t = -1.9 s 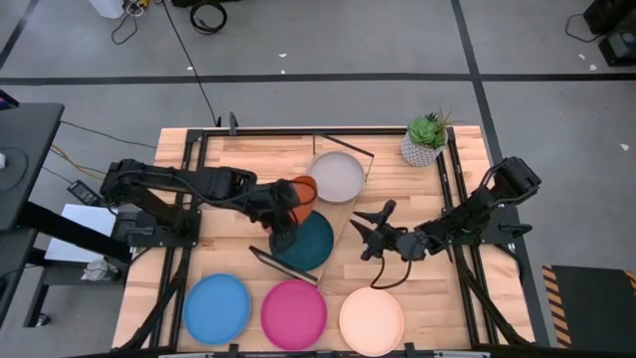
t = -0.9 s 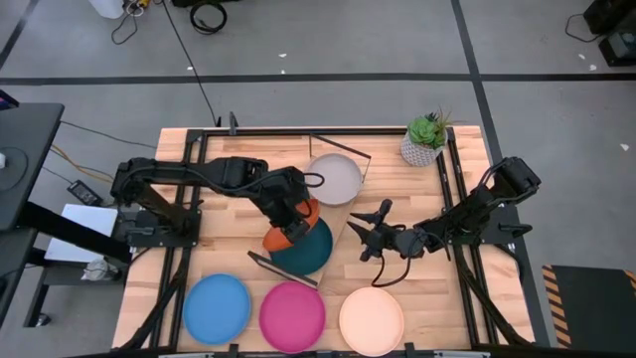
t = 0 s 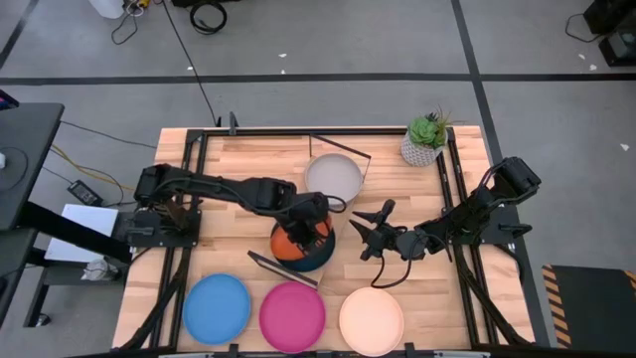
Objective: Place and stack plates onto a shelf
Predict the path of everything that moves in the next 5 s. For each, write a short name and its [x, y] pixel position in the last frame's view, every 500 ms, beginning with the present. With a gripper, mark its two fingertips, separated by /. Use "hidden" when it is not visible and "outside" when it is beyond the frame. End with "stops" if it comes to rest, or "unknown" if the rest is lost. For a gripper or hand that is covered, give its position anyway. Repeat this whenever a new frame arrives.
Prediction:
blue plate: [217, 309] [217, 309] [217, 309] [217, 309] [217, 309] [217, 309] [217, 309] [217, 309] [239, 306] [268, 304] [295, 232]
robot's left gripper: [316, 250]/[316, 250] [312, 245]/[316, 252] [314, 267]/[310, 278] [254, 317]/[256, 328] [244, 310]/[249, 318] [241, 305]/[250, 314] [248, 309]/[256, 316] [245, 312]/[250, 317] [241, 333]/[242, 333] [272, 346]/[272, 347] [297, 252]/[298, 253]
robot's right gripper: [349, 220]/[353, 212] [348, 223]/[351, 215] [349, 228]/[352, 220] [348, 224]/[351, 217] [343, 213]/[346, 206] [339, 211]/[341, 204] stops

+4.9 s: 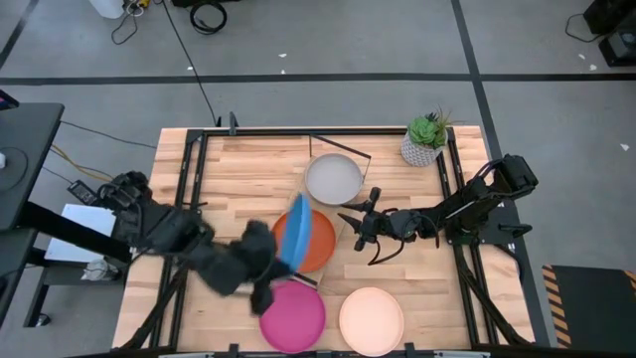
blue plate: [294, 235] [296, 221] [300, 237] stops
robot's left gripper: [295, 270]/[295, 271] [311, 245]/[312, 245] [312, 261]/[312, 262] [309, 262]/[311, 267] [322, 264]/[323, 271] [301, 317]/[299, 325] [293, 329]/[292, 337] [293, 323]/[292, 332] [271, 318]/[268, 330] [263, 323]/[255, 332] [265, 324]/[257, 333]

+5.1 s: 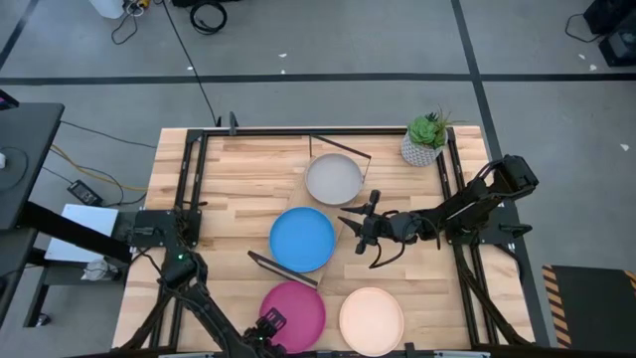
magenta plate: [292, 317] [288, 315] [282, 309] [296, 321] [309, 271] [303, 227] [294, 221] [295, 226] [297, 233] [299, 240] [299, 239]
robot's left gripper: [264, 324]/[255, 333] [261, 326]/[257, 330] [261, 335]/[260, 337] outside [306, 302]/[306, 303] [302, 246]/[303, 248] [303, 250]/[304, 252] [303, 254]/[304, 256] [303, 257]/[304, 259] stops

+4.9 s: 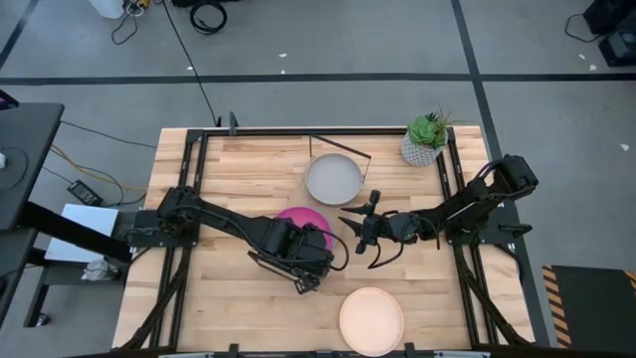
peach plate: [372, 321] [372, 321] [372, 321] [372, 321] [372, 321] [372, 321] [372, 321] [370, 311] [364, 287] [354, 256] [333, 205]
robot's left gripper: [302, 255]/[305, 261] [304, 249]/[305, 256] [288, 235]/[289, 238] [298, 251]/[298, 251] [291, 244]/[291, 244] [264, 234]/[264, 234] [255, 234]/[255, 234] stops
robot's right gripper: [339, 217]/[341, 209] [339, 217]/[341, 209] [338, 220]/[340, 212] [339, 226]/[340, 218] [348, 228]/[350, 221] [351, 250]/[352, 242] [355, 289]/[353, 279] [363, 295]/[361, 283] [368, 289]/[368, 288] [346, 228]/[345, 228] [322, 177]/[322, 176]

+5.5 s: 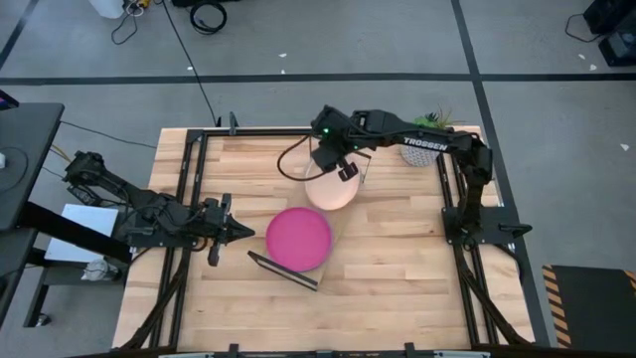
robot's left gripper: [255, 233]/[255, 233] [255, 233]/[255, 233] [255, 233]/[255, 233] [255, 233]/[255, 233] [255, 233]/[255, 233] [255, 233]/[255, 233] [255, 234]/[255, 234] [254, 238]/[254, 238] [254, 235]/[254, 235] [242, 218]/[242, 218] [237, 218]/[237, 218]
robot's right gripper: [319, 158]/[319, 158] [321, 159]/[320, 157] [323, 160]/[321, 157] [332, 172]/[330, 169] [365, 209]/[365, 209] [365, 199]/[365, 198] [354, 191]/[354, 191] [340, 189]/[339, 189] [343, 189]/[343, 189] [356, 193]/[356, 193] [381, 184]/[381, 184]

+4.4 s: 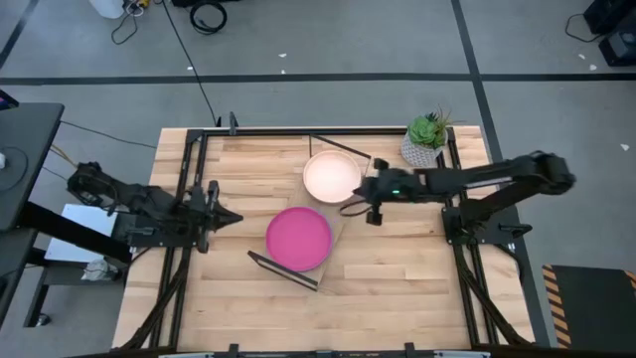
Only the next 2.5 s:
robot's right gripper: [351, 193]/[351, 193] [377, 185]/[377, 185] [388, 182]/[388, 182] [391, 174]/[391, 172] stops

